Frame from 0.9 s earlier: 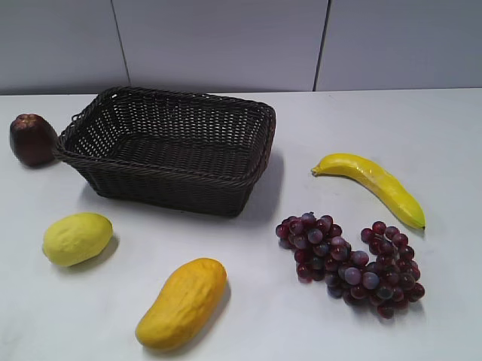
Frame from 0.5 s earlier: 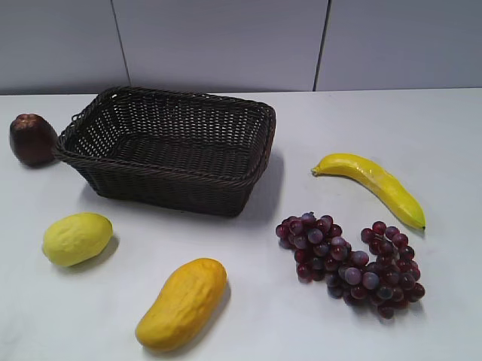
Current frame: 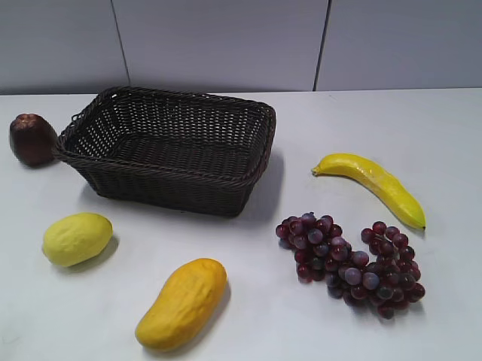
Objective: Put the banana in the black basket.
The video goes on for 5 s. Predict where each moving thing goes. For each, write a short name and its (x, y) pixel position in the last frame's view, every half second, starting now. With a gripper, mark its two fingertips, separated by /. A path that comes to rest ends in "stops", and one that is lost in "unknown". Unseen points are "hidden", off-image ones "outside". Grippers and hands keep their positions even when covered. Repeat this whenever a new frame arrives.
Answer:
yellow banana: (374, 182) (374, 182) (374, 182) (374, 182) (374, 182) (374, 182) (374, 176) (364, 124) (273, 66) (208, 59) (183, 115)
robot's right gripper: outside outside outside (431, 139)/(477, 133) (367, 159)/(403, 146) (361, 184)/(392, 169) (366, 188)/(383, 181) (365, 127)/(383, 121) (282, 47)/(301, 42) (180, 75)/(199, 65) (183, 115)/(210, 94)

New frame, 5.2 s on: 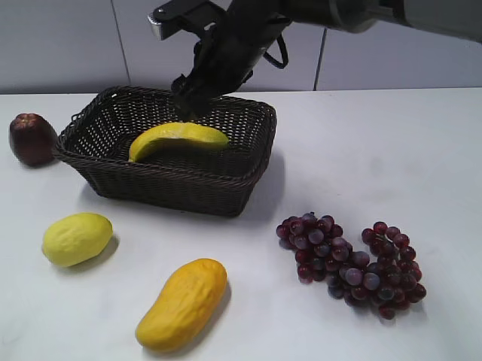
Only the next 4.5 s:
yellow banana: (177, 136) (184, 146) stops
robot's right gripper: (183, 117)/(212, 94) (225, 75)/(258, 47) (335, 14)/outside (446, 113)/outside outside outside stops

